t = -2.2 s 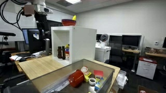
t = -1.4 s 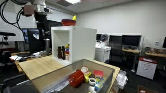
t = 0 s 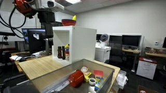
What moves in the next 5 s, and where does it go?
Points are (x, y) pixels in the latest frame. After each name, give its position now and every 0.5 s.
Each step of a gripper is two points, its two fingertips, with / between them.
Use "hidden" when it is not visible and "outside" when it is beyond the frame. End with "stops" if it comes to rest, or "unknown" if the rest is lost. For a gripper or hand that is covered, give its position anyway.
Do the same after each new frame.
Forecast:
gripper: (51, 45)/(51, 43) (54, 48)/(53, 47) (55, 47)/(53, 46) (55, 49)/(53, 48) (64, 50)/(59, 51) (78, 51)/(70, 53) (81, 54)/(72, 54) (82, 60)/(72, 59) (82, 62)/(72, 60) (82, 66)/(71, 64) (86, 72)/(75, 70)

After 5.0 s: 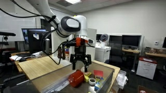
red mug: (77, 78) (77, 78) (77, 79) (77, 79) (79, 79) (81, 80) (82, 80) (81, 80) (80, 80) (82, 80) (84, 81)
gripper: (86, 72)/(75, 70) (85, 74)/(74, 72) (83, 79)/(72, 75) (83, 80)/(72, 76) (84, 81)/(74, 77) (87, 81)/(77, 78) (88, 81)/(78, 78) (86, 80)/(76, 79) (84, 80)/(76, 79) (85, 79)/(77, 78) (86, 80)/(79, 78)

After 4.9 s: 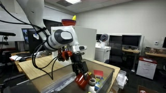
red mug: (83, 81) (87, 82) (87, 82) (87, 82) (87, 82) (87, 82) (87, 82) (87, 82) (87, 82) (85, 82) (88, 84)
gripper: (86, 79)/(79, 78) (86, 79)/(79, 78) (86, 81)/(77, 80) (90, 80)/(80, 79) (95, 73)/(83, 74) (97, 69)/(86, 70) (99, 71)/(86, 73) (93, 74)/(82, 74) (90, 75)/(79, 74) (88, 78)/(81, 77) (88, 79)/(86, 79)

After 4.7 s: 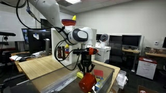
red mug: (88, 83) (89, 84) (89, 84) (89, 83) (90, 83) (89, 83) (85, 84) (84, 85) stops
gripper: (86, 78)/(85, 78) (88, 80)/(87, 80) (89, 79)/(88, 79) (89, 77)/(88, 77) (90, 77)/(89, 77) (92, 76)/(91, 76) (92, 76)/(90, 76) (92, 76)/(87, 76) (89, 75)/(81, 76) (85, 75)/(74, 76) (82, 77)/(71, 75)

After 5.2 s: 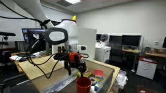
red mug: (84, 85) (84, 85) (84, 86) (84, 86) (84, 85) (82, 85) (80, 85) (78, 86) stops
gripper: (82, 77)/(71, 75) (82, 78)/(71, 74) (82, 78)/(72, 74) (82, 79)/(72, 75) (79, 80)/(70, 76) (75, 85)/(65, 79) (75, 84)/(66, 78) (80, 80)/(69, 75) (80, 80)/(69, 76) (77, 81)/(66, 77) (79, 81)/(70, 78)

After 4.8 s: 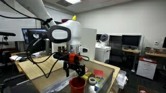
red mug: (78, 86) (79, 85) (79, 85) (79, 85) (79, 85) (80, 83) (83, 75) (83, 69) (78, 65) (76, 60) (74, 57)
gripper: (79, 81)/(68, 77) (78, 81)/(72, 79) (76, 82)/(75, 82) (75, 86)/(74, 86) (72, 90)/(72, 90) (75, 84)/(74, 84) (79, 75)/(78, 75) (78, 70)/(77, 70) (73, 67)/(72, 67) (71, 62)/(71, 62) (70, 59)/(70, 60)

